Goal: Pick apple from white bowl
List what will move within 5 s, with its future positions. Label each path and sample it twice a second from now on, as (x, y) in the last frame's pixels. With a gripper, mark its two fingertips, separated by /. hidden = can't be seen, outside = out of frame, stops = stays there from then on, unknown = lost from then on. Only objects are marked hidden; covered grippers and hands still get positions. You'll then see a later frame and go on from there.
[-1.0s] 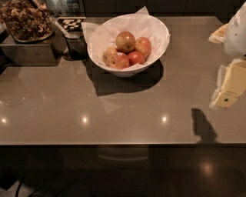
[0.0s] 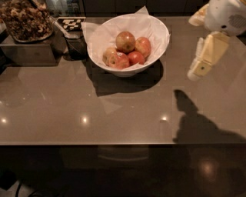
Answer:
robot gripper: (191, 77)/(190, 22) (176, 65)/(176, 17) (174, 67)/(179, 20) (158, 62)/(165, 22) (150, 60)/(156, 23) (145, 60)/(151, 24) (141, 59)/(146, 25) (140, 59)/(145, 25) (140, 60)/(145, 26) (138, 58)/(142, 27) (135, 55)/(138, 29)

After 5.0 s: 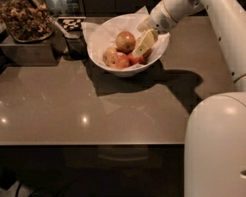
red-yellow apple: (126, 42) (126, 42) (126, 42) (126, 42) (126, 42) (125, 42) (125, 42) (125, 41) (125, 42) (124, 40) (125, 32)
robot gripper: (135, 55)/(138, 29) (133, 52)/(136, 33) (134, 55)/(137, 30) (132, 54)/(135, 29) (128, 52)/(131, 27) (124, 53)/(125, 31) (122, 53)/(123, 32) (120, 51)/(122, 34) (120, 51)/(122, 35) (119, 48)/(121, 33) (120, 41)/(122, 25)

